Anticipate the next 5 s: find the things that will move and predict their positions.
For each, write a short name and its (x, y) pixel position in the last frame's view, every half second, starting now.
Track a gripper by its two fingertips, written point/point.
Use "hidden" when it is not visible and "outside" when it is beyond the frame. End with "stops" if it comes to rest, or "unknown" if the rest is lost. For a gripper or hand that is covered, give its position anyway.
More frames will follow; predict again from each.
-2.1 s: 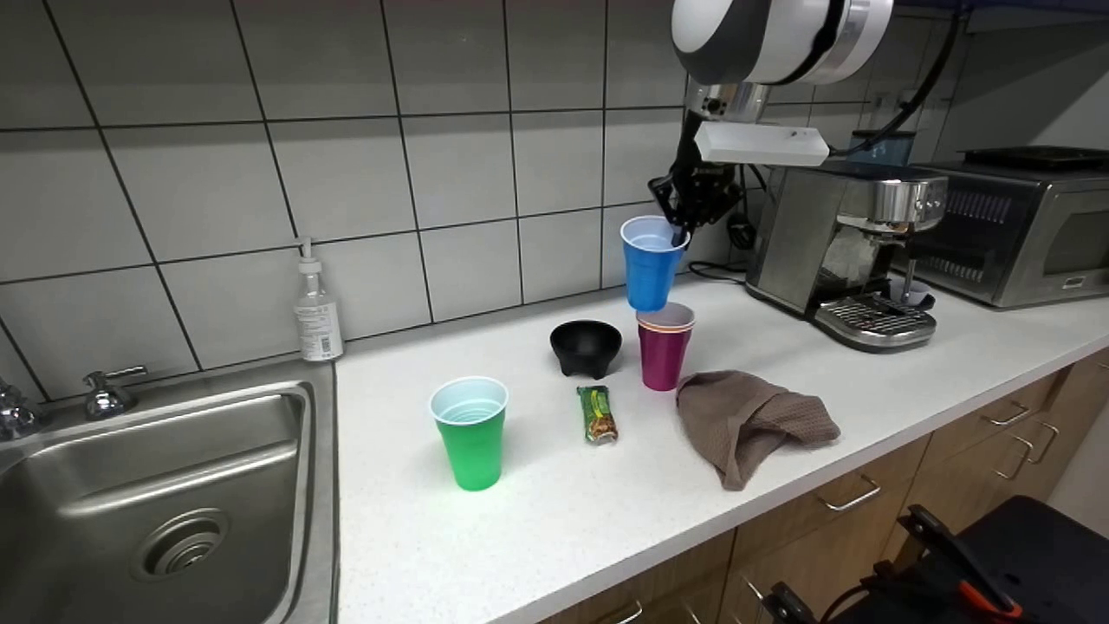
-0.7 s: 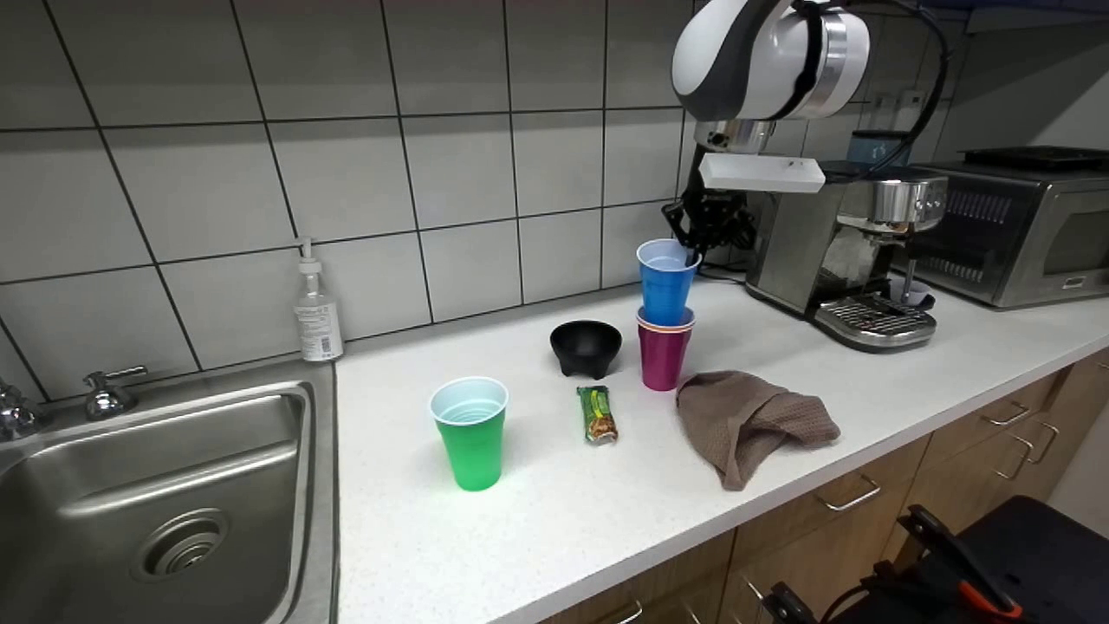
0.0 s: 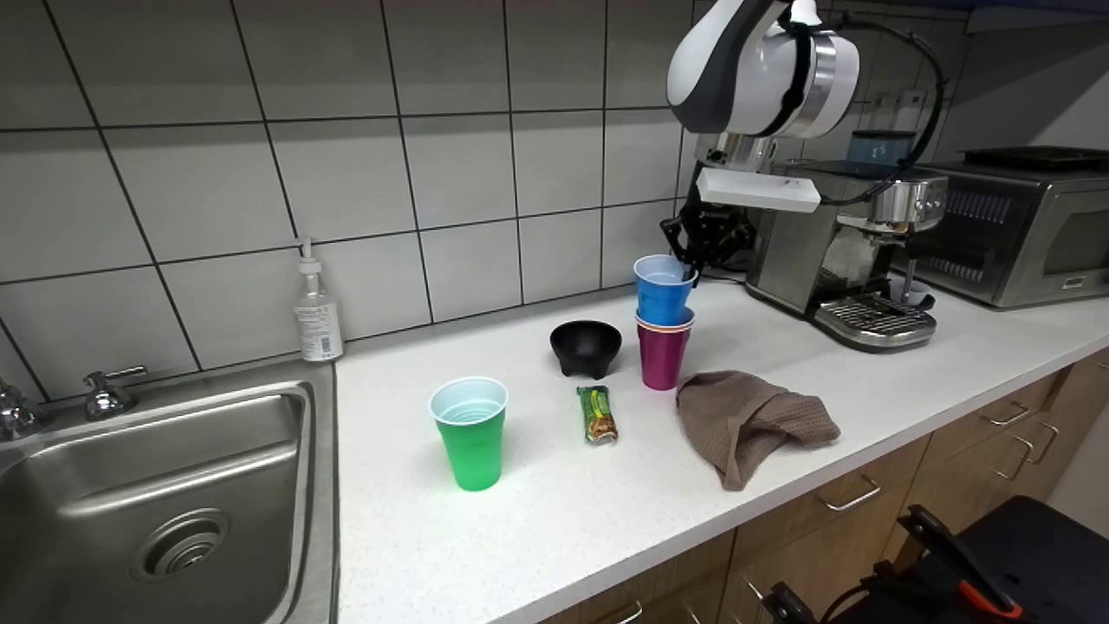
blue plastic cup: (662, 300) (667, 315) (671, 326) (670, 329) (670, 337) stops
gripper: (691, 286)/(688, 286) (697, 299)/(694, 299) (701, 313)/(699, 313) (699, 314)/(697, 314) (709, 312)/(685, 311) (714, 297)/(664, 297) (695, 275)/(644, 278) (694, 284)/(646, 296) (675, 300)/(628, 319) (669, 306)/(622, 327) (662, 310)/(615, 332)

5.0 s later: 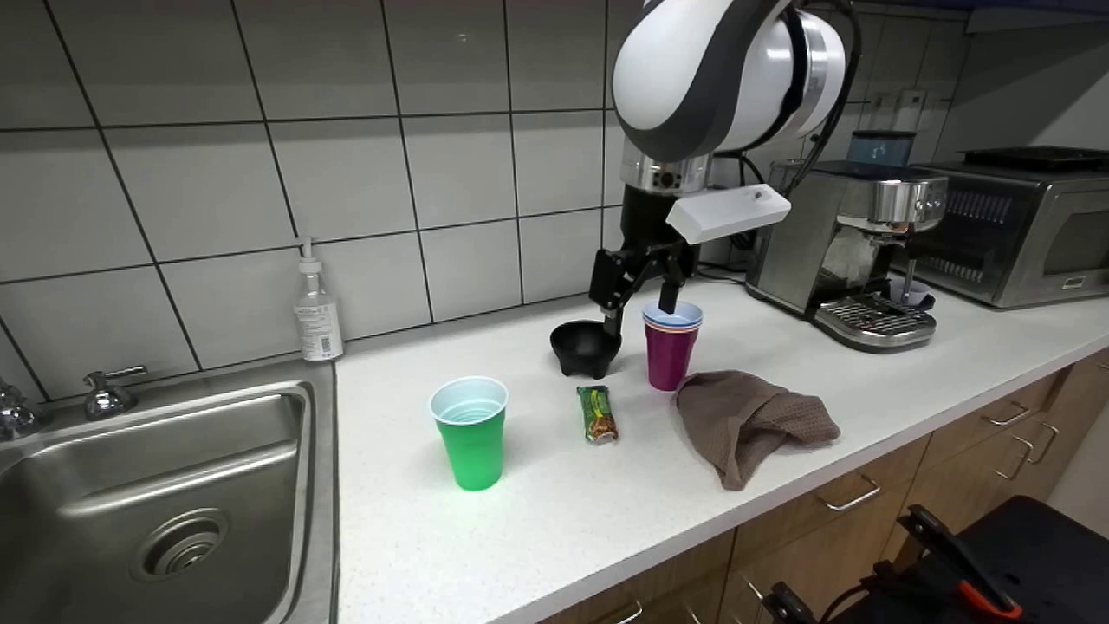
green plastic cup: (471, 432) (471, 432) (471, 432) (471, 432) (471, 432) (471, 432) (471, 432) (471, 432) (473, 432) (472, 430) (479, 408)
gripper: (662, 310)/(615, 332) (627, 320)/(578, 344) (590, 325)/(540, 349) (568, 333)/(519, 356) (550, 339)/(502, 365) (537, 351)/(490, 377) (528, 368)/(482, 397) (518, 385)/(483, 407) (504, 400)/(497, 404) (498, 401)/(496, 402) (495, 386)/(493, 387)

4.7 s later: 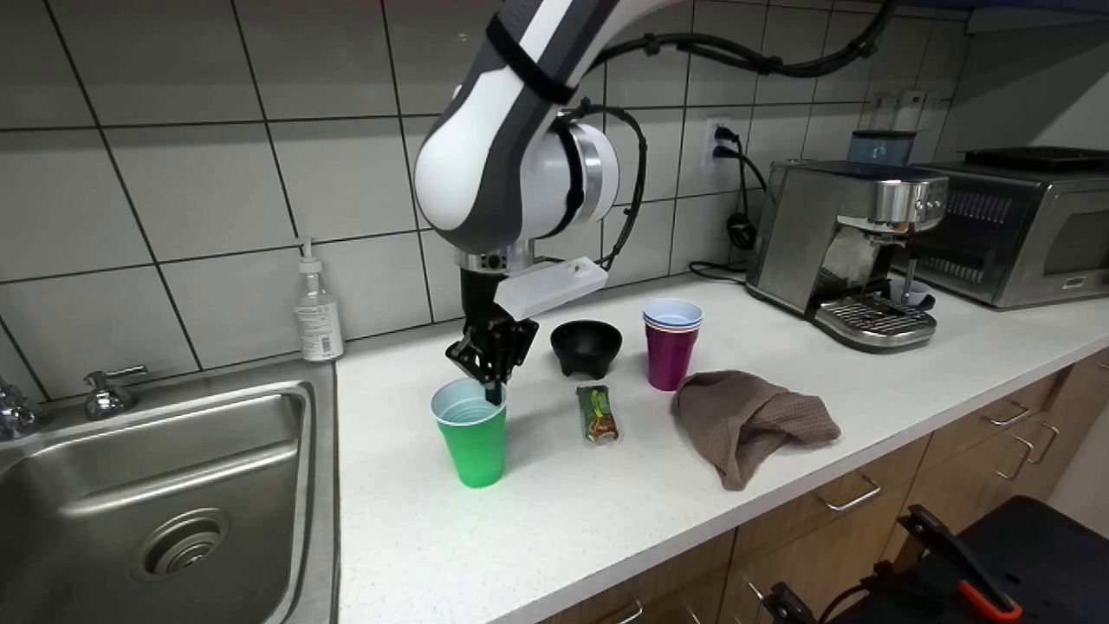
green plastic cup: (471, 430) (483, 398) (495, 365) (509, 336) (535, 315) (559, 298) (590, 287) (623, 273) (644, 264) (664, 264) (684, 265)
gripper: (497, 399)/(495, 401) (498, 374)/(495, 375) (518, 337)/(516, 338) (538, 313)/(535, 313) (567, 298)/(564, 298) (588, 280)/(585, 280) (619, 272)/(616, 271) (656, 258)/(653, 258) (675, 249)/(672, 249) (703, 252)/(701, 252) (716, 250)/(713, 250)

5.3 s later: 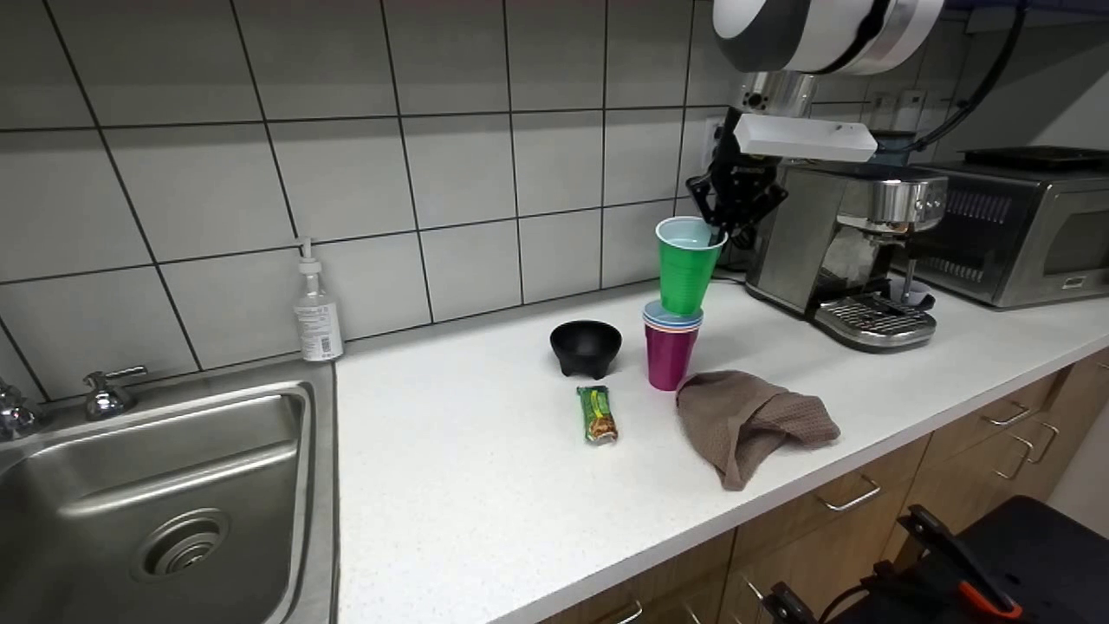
green plastic cup: (686, 265) (684, 265) (683, 269) (681, 278) (679, 287) (676, 295) (675, 305) (673, 321) (671, 335) stops
gripper: (718, 250)/(716, 250) (715, 249)/(712, 249) (712, 253)/(710, 253) (711, 262)/(709, 263) (709, 271)/(706, 271) (706, 282)/(703, 282) (703, 295)/(701, 295) (703, 299)/(698, 299) (719, 297)/(682, 294) (724, 292)/(670, 289) (722, 287)/(668, 289)

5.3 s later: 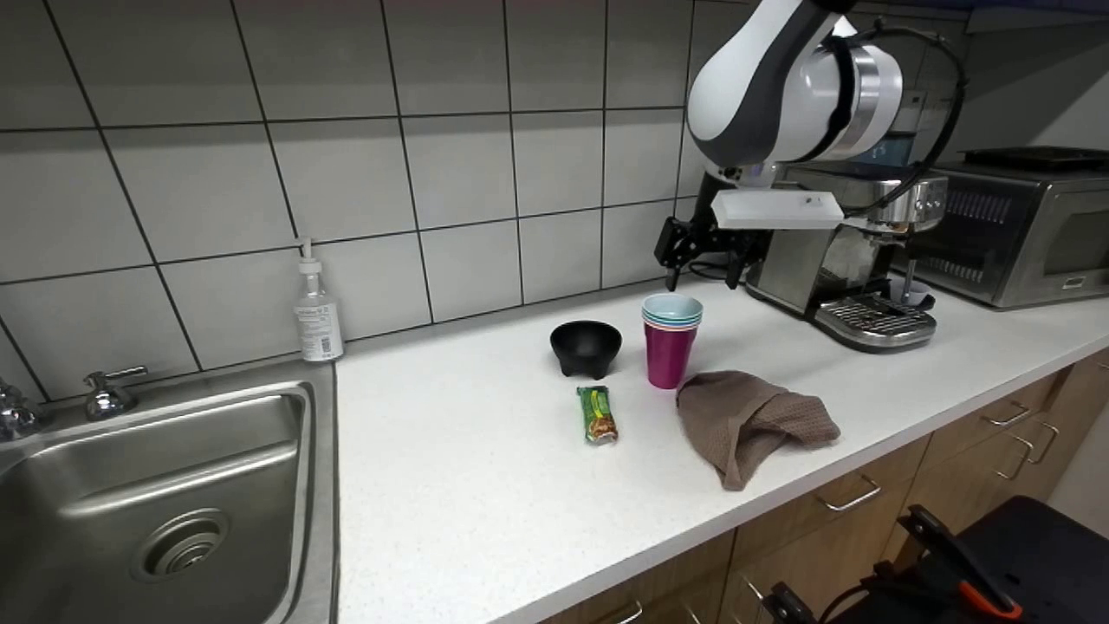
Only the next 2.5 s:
gripper: (727, 285)/(673, 289) (737, 283)/(684, 293) (758, 278)/(714, 293) (778, 273)/(743, 289) stops

